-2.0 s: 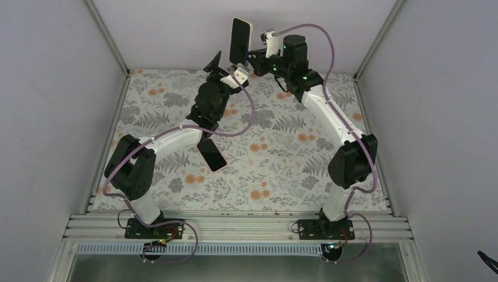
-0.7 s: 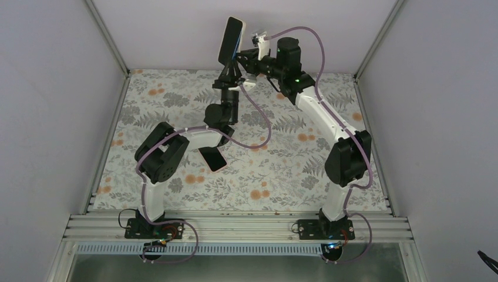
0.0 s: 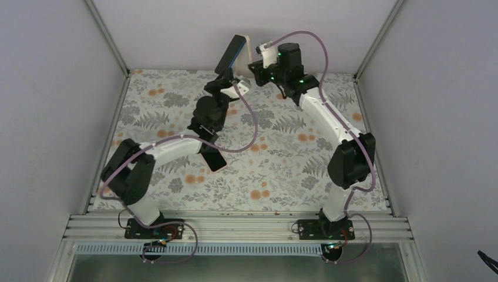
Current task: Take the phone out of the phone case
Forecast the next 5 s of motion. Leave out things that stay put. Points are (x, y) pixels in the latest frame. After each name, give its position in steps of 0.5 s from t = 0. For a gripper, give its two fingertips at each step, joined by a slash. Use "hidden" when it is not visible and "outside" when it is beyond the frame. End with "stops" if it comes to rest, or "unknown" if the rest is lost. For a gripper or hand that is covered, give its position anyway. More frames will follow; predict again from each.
blue phone with black screen: (230, 55) (204, 96) (193, 132) (188, 148) (188, 148) (188, 148) (188, 148) (181, 151) stops
beige phone case: (242, 56) (267, 102) (272, 136) (274, 150) stops
dark green phone with black screen: (212, 155) (212, 155) (212, 155) (212, 155) (212, 155) (212, 155) (212, 155) (205, 160) stops
pink phone case: (212, 155) (212, 155) (212, 155) (212, 155) (212, 155) (212, 155) (212, 155) (205, 160) stops
robot's left gripper: (227, 66)/(229, 67) (203, 106)/(204, 107) (184, 139)/(191, 154) (187, 117)/(199, 139) (170, 79)/(191, 95) (161, 82)/(184, 96) (161, 85)/(184, 98) (162, 89)/(183, 102) (156, 90)/(179, 102) (143, 83)/(166, 95) (136, 88)/(160, 98)
robot's right gripper: (251, 66)/(252, 65) (276, 108)/(277, 107) (282, 152)/(285, 150) (265, 157)/(273, 145) (219, 161)/(227, 143) (207, 163)/(219, 145) (206, 164)/(219, 147) (200, 170)/(212, 152) (207, 172)/(216, 151) (192, 169)/(192, 169) (191, 171)/(191, 170)

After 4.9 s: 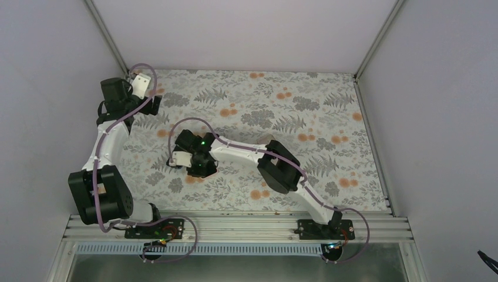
blue phone with black screen: (180, 152) (180, 145) (183, 140) stops
dark green phone with black screen: (203, 161) (204, 157) (215, 160) (209, 173) (210, 174) (210, 175) (210, 175) (211, 170) (212, 167) (217, 162) (216, 149)
pink phone case: (203, 161) (204, 157) (215, 160) (209, 173) (210, 174) (210, 175) (210, 175) (211, 170) (212, 167) (217, 162) (216, 149)
robot's left gripper: (137, 87)/(161, 97) (138, 93)/(161, 102) (142, 95)/(164, 104) (143, 96)/(165, 105) (140, 96)/(163, 105) (137, 98)/(161, 107) (137, 99)/(160, 108) (134, 100)/(157, 109) (137, 101)/(160, 110) (147, 105)/(166, 115) (178, 118)/(189, 125)
robot's right gripper: (191, 173)/(191, 172) (188, 152)/(189, 152) (219, 144)/(220, 143) (226, 168)/(232, 148) (211, 184)/(218, 164) (205, 184)/(216, 163) (205, 186)/(215, 165) (209, 176)/(220, 155) (217, 177)/(227, 159) (219, 175)/(224, 160) (223, 156)/(231, 142)

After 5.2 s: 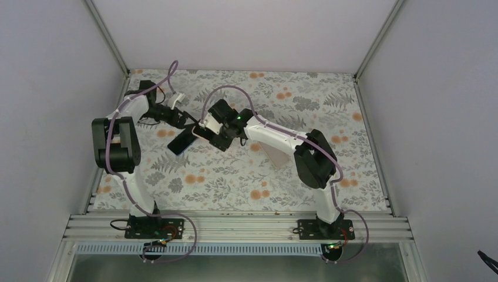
dark green phone with black screen: (210, 136) (206, 132) (208, 134) (215, 135) (221, 126) (223, 122) (223, 122) (223, 117) (222, 112) (228, 136) (229, 138)
pink phone case: (210, 136) (206, 132) (208, 134) (215, 135) (221, 126) (223, 122) (224, 121) (223, 116) (223, 112) (229, 135) (230, 137)
robot's left gripper: (187, 118)/(197, 123) (199, 119)/(203, 121) (202, 120)/(203, 120) (211, 124)/(211, 125) (216, 111)/(216, 113) (218, 113)/(217, 116) (218, 113)/(218, 115) (220, 112)/(219, 115) (221, 109)/(221, 112) (226, 127)/(226, 129) (226, 125)/(225, 128)
robot's right gripper: (215, 145)/(224, 129) (210, 140)/(218, 125) (213, 141)/(221, 126) (222, 133)/(233, 114) (247, 141)/(255, 122) (243, 133)/(250, 115) (245, 129)/(252, 112) (246, 124)/(252, 106) (246, 117)/(251, 98) (253, 95)/(261, 75) (258, 137)/(261, 116)

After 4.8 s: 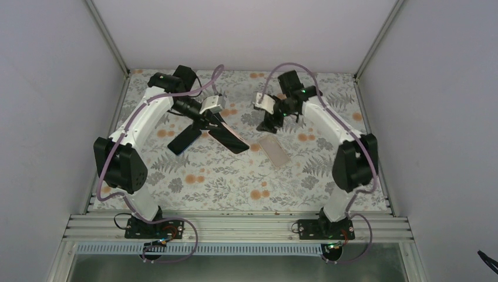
dark green phone with black screen: (229, 138) (229, 138) (230, 138) (230, 138) (229, 135) (228, 130) (223, 130) (217, 128) (212, 125) (214, 125) (216, 122)
pink phone case: (230, 137) (230, 137) (230, 137) (230, 137) (230, 135) (228, 130) (224, 130) (218, 128) (213, 125) (215, 124) (217, 121)
robot's left gripper: (225, 126)/(225, 129) (226, 125)/(226, 128) (226, 125)/(226, 128) (226, 125)/(225, 128) (226, 125)/(225, 127) (227, 124)/(227, 126) (228, 121)/(227, 124) (224, 117)/(224, 120) (215, 113)/(215, 115) stops
robot's right gripper: (257, 129)/(261, 109) (250, 144)/(252, 123) (249, 142)/(251, 122) (251, 147)/(253, 129) (251, 146)/(252, 128) (248, 140)/(253, 123) (239, 139)/(244, 122) (220, 135)/(222, 116) (240, 152)/(241, 132) (233, 138)/(238, 119) (235, 134)/(240, 115)

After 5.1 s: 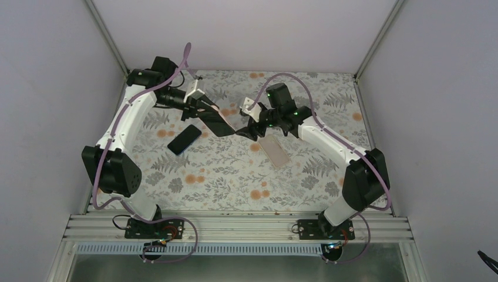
dark green phone with black screen: (216, 122) (218, 119) (213, 126) (212, 121) (240, 84) (250, 52) (251, 50) (251, 49) (251, 47) stops
pink phone case: (217, 121) (218, 118) (213, 125) (212, 121) (240, 84) (251, 52) (251, 50) (252, 49) (252, 47) stops
robot's left gripper: (219, 110)/(218, 113) (221, 108)/(221, 111) (220, 113)/(220, 115) (221, 100)/(218, 120) (210, 67)/(220, 97) (236, 61)/(253, 83) (245, 53)/(264, 73) (242, 55)/(261, 75) (236, 56)/(256, 74) (237, 53)/(257, 72) (236, 49)/(257, 67)
robot's right gripper: (235, 133)/(241, 114) (235, 125)/(241, 106) (221, 131)/(221, 118) (220, 124)/(220, 123) (250, 90)/(251, 89) (258, 60)/(260, 60) (257, 60)/(258, 60) (259, 58)/(260, 58) stops

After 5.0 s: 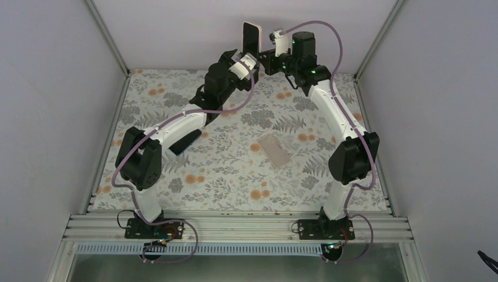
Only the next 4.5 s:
dark green phone with black screen: (251, 44) (254, 38) (255, 32) (253, 34) (254, 37) (247, 65) (217, 106) (210, 141) (217, 149) (217, 149)
pink phone case: (252, 44) (255, 38) (258, 33) (256, 35) (258, 39) (279, 71) (301, 108) (302, 130) (304, 134) (304, 134)
robot's left gripper: (236, 50)/(257, 68) (234, 47)/(255, 58) (230, 42)/(250, 47) (243, 49)/(250, 51) (249, 51)/(251, 52) (255, 51)/(256, 53) (208, 111)/(209, 113) (203, 143)/(203, 144) (211, 148)/(211, 168) (210, 133)/(213, 159)
robot's right gripper: (258, 56)/(259, 55) (255, 52)/(256, 51) (253, 50)/(254, 50) (251, 52)/(252, 52) (254, 53)/(255, 53) (300, 75)/(301, 75) (311, 115)/(311, 115) (308, 139)/(309, 139) (309, 145)/(318, 143) (302, 136)/(320, 128)

